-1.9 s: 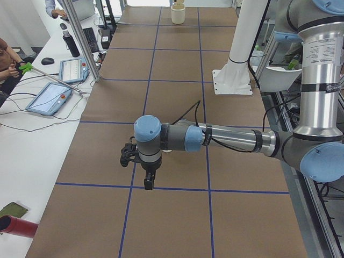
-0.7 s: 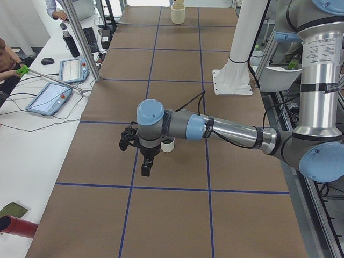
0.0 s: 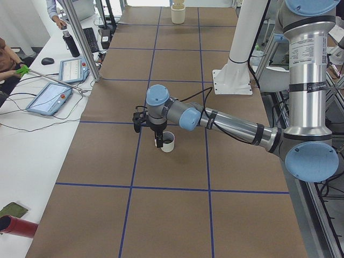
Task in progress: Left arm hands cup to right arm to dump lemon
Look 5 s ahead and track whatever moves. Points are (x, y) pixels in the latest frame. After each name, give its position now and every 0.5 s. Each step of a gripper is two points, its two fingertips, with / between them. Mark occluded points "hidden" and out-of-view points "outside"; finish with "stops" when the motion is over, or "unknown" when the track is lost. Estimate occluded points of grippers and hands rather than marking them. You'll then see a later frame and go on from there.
white mug: (167, 142) (167, 142) (167, 142) (166, 140) (166, 137) (163, 128) (155, 104) (150, 86) (147, 72) (144, 62) (140, 55)
robot's left gripper: (159, 146)/(157, 130) (164, 146)/(162, 132) (167, 151)/(165, 137) (170, 153)/(168, 140) (170, 147)/(169, 144) (167, 133)/(167, 132) (157, 107)/(157, 106) (152, 87)/(151, 86) (150, 72)/(150, 72) (148, 62)/(148, 62) (146, 55)/(145, 54)
robot's right gripper: outside outside outside outside outside outside outside (166, 3)/outside (159, 13)/(155, 9) (155, 19)/(150, 15) (159, 29)/(153, 26)

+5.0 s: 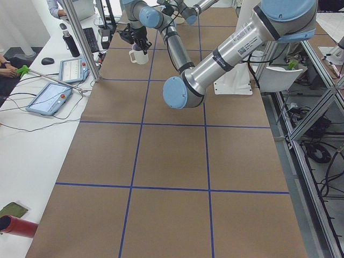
white mug: (140, 54) (142, 50) (144, 49) (146, 47) (149, 47) (153, 47) (156, 47) (159, 46) (160, 45) stops
robot's left gripper: (146, 54)/(145, 54) (147, 49)/(146, 49) (153, 45)/(152, 45) (151, 45)/(151, 45) (154, 45)/(154, 45) (159, 45)/(158, 45) (162, 44)/(162, 44) (165, 42)/(164, 42) (167, 41)/(166, 41) stops
robot's right gripper: (160, 29)/(153, 26) (165, 40)/(157, 36) (167, 45)/(159, 40) (168, 47)/(160, 43) (167, 48)/(159, 43) stops

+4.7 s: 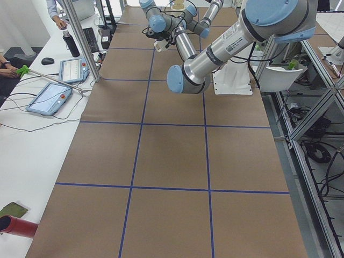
robot's left gripper: (167, 41)/(167, 41) (168, 40)/(167, 40) (172, 39)/(163, 37) (168, 37)/(157, 34) (159, 38)/(147, 34) (158, 39)/(146, 36) (155, 41)/(143, 38) (154, 42)/(142, 38) (153, 42)/(141, 38) stops
robot's right gripper: (166, 47)/(158, 42) (165, 47)/(158, 42) (164, 47)/(158, 42) (164, 46)/(157, 42) (155, 35)/(150, 29) (147, 17)/(146, 11) (151, 6)/(151, 1) (162, 1)/outside (169, 1)/outside outside outside

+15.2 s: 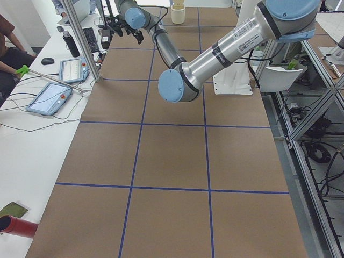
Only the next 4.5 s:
robot's left gripper: (140, 43)/(130, 35) (138, 46)/(129, 37) (137, 48)/(129, 39) (141, 48)/(133, 39) (147, 46)/(141, 36) (151, 45)/(145, 35) (154, 44)/(148, 34) (158, 45)/(153, 36) (161, 45)/(157, 38) (161, 45)/(158, 39)
robot's right gripper: outside outside (149, 27)/(146, 21) (148, 38)/(144, 31) (147, 39)/(143, 31) (152, 45)/(148, 36) (156, 48)/(151, 39) stops

